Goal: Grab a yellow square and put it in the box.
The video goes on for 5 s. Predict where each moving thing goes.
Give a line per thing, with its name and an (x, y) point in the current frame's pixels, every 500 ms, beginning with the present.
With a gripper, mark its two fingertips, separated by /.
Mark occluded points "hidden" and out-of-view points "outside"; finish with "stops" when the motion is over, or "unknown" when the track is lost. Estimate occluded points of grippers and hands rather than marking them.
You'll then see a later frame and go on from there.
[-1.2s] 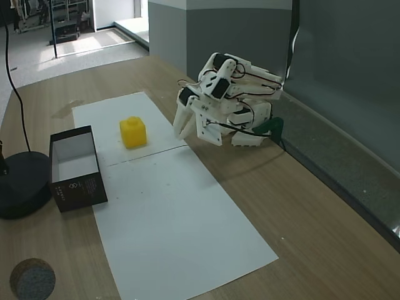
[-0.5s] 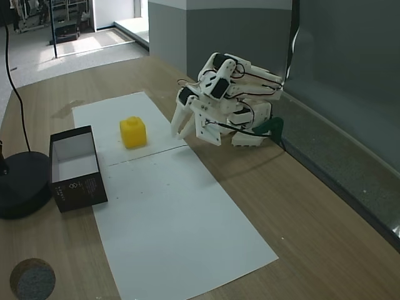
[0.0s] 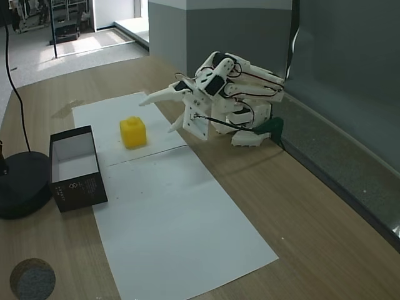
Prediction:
yellow block: (133, 133) (133, 133) (133, 133) (135, 132) (136, 131) (124, 139) (101, 153) (79, 166) (74, 171) (79, 169) (79, 169)
gripper: (171, 133)/(142, 115) (153, 87)/(131, 61) (155, 108)/(121, 108) (154, 123)/(123, 130) (149, 128)/(133, 131) (129, 111)/(113, 113) (105, 108)/(87, 106) (93, 142)/(75, 143) (99, 133)/(91, 133) (156, 44)/(156, 44) (165, 59)/(165, 59)

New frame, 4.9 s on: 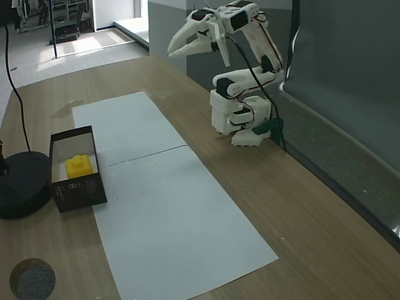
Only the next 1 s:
gripper: (171, 56)/(171, 56) (154, 84)/(154, 84) (159, 125)/(159, 125)

